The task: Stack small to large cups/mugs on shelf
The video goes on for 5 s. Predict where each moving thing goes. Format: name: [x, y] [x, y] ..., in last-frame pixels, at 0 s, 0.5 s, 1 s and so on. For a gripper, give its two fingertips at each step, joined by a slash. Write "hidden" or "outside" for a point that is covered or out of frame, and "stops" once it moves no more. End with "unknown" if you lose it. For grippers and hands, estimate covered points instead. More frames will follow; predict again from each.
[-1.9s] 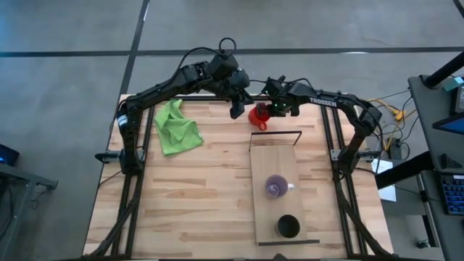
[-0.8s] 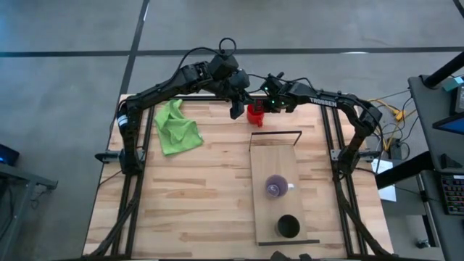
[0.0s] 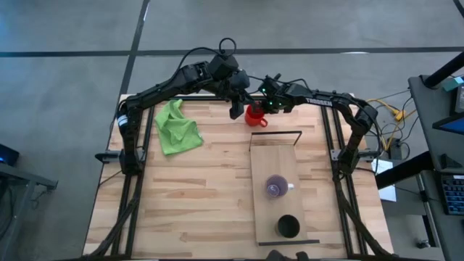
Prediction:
red mug: [254, 116] [259, 105] [264, 95] [273, 106] [283, 123] [285, 139] [280, 149] [277, 153] stops
robot's right gripper: [262, 111]/[263, 111] [261, 109]/[261, 109] [273, 90]/[273, 90] [288, 97]/[288, 97] [292, 115]/[292, 115] [294, 129]/[294, 129] [283, 141]/[283, 141] [280, 143]/[280, 143] stops

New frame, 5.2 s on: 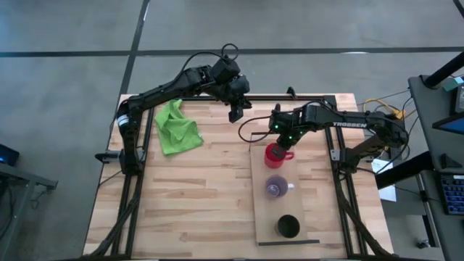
robot's left gripper: [251, 104]/[252, 106] [252, 104]/[252, 106] [253, 103]/[253, 105] [252, 103]/[253, 105] [252, 103]/[253, 105] [253, 102]/[253, 103] [244, 91]/[244, 93] [222, 84]/[222, 86] [198, 89]/[198, 91] [191, 94]/[191, 96] [183, 107]/[183, 109]
robot's right gripper: [280, 146]/[280, 146] [278, 147]/[278, 147] [279, 147]/[279, 147] [278, 148]/[279, 147] [277, 147]/[279, 145] [276, 139]/[277, 138] [271, 124]/[272, 122] [272, 117]/[273, 115] [284, 125]/[284, 123] [309, 128]/[309, 125] [315, 131]/[314, 129]

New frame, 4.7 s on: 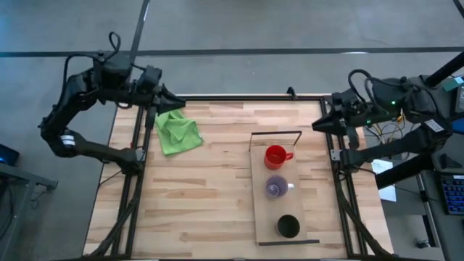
robot's left gripper: [185, 102]/[185, 104] [179, 115]/[179, 116] [173, 124]/[172, 125] [162, 131]/[161, 133] [164, 140]/[164, 141] [173, 145]/[173, 146] [175, 145]/[175, 147] [183, 151]/[183, 152] [184, 152]/[184, 153] [178, 168]/[177, 169] [174, 164]/[173, 166]
robot's right gripper: [312, 129]/[312, 126] [317, 132]/[316, 129] [314, 136]/[313, 134] [312, 141]/[311, 139] [307, 145]/[306, 143] [306, 147]/[305, 145] [302, 149]/[301, 147] [296, 151]/[295, 149] [292, 151]/[291, 149] [289, 155]/[289, 153] [289, 158]/[288, 156]

